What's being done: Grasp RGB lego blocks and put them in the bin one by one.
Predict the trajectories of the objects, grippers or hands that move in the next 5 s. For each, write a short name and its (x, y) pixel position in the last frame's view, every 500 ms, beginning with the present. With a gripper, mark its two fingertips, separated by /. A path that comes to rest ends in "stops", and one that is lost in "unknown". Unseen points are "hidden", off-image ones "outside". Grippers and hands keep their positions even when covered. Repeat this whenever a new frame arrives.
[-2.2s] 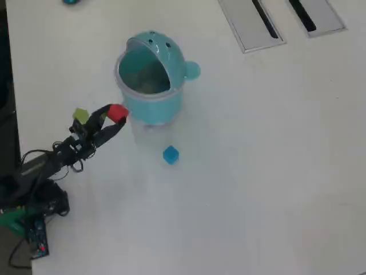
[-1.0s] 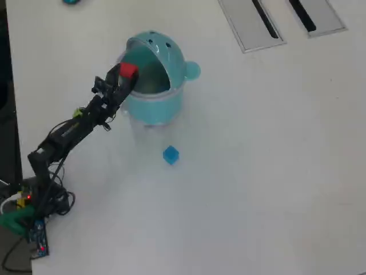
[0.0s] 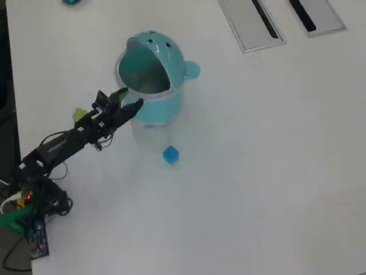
gripper: (132, 91)/(141, 98) (145, 127)/(152, 137) (139, 138)/(146, 148) (96, 123)/(107, 130) (67, 115)/(80, 116) (49, 118)/(62, 117) (62, 127)/(74, 127) (67, 119)/(79, 119) (74, 116)/(86, 117) (75, 115)/(86, 115) (72, 110)/(82, 110)

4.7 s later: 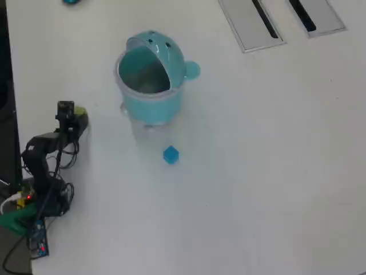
green block: (79, 114) (78, 113) (81, 84) hidden hidden hidden hidden hidden hidden hidden hidden
gripper: (72, 112)/(83, 112) (75, 111)/(83, 111) (78, 80)/(87, 81) (96, 53)/(106, 58) (122, 47)/(130, 52) (126, 49)/(138, 57) (126, 75)/(137, 84) (140, 112)/(149, 123) (155, 134)/(161, 145) (165, 145)/(171, 156) (171, 150)/(176, 161)

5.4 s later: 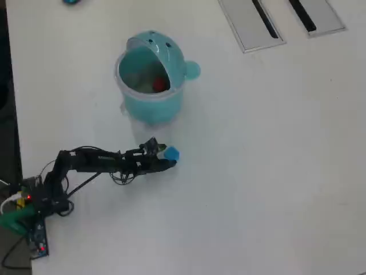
blue block: (171, 155) (174, 147) (160, 122) (142, 95) (124, 70) hidden hidden hidden hidden hidden hidden
gripper: (169, 148)/(175, 158) (174, 143)/(177, 150) (161, 115)/(166, 124) (120, 83)/(128, 89) (120, 64)/(128, 68) (123, 61)/(132, 65) (114, 72)/(125, 77) (107, 81)/(118, 91) (103, 95)/(114, 106) (121, 122)/(127, 134) (124, 145)/(127, 154)

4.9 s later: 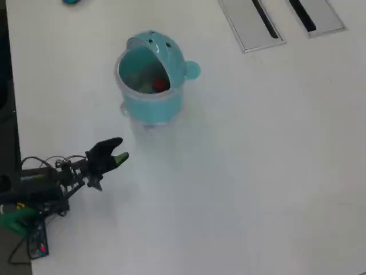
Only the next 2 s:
gripper: (124, 139)/(127, 149) (121, 159)/(123, 167) (123, 168)/(122, 178) (121, 177)/(115, 186) (120, 179)/(113, 187)

